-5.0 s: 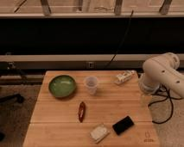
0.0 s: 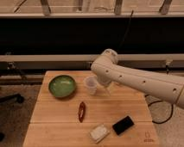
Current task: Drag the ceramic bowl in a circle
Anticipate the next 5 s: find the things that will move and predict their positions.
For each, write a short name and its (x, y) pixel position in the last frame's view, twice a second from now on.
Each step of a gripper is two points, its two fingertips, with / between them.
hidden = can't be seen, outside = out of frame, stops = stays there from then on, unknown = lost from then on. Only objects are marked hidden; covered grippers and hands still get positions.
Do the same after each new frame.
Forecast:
robot's right gripper: (109, 94)/(95, 80) (104, 93)/(89, 80) (97, 93)/(82, 82) (93, 93)/(77, 83) (91, 93)/(74, 84) (89, 94)/(72, 86) (87, 94)/(70, 87) (86, 94)/(68, 88) (85, 95)/(67, 89) (84, 96)/(66, 90) (83, 96)/(65, 91)

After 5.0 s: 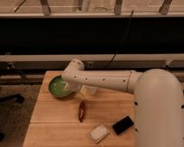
robot's right gripper: (83, 96)/(65, 91) (82, 97)/(64, 92) (81, 97)/(64, 92) (80, 97)/(63, 92) (79, 97)/(62, 93) (79, 98)/(61, 93) (78, 98)/(61, 93) (75, 98)/(62, 94) (70, 97)/(66, 96) (67, 98)/(64, 97) (65, 98)/(62, 98)

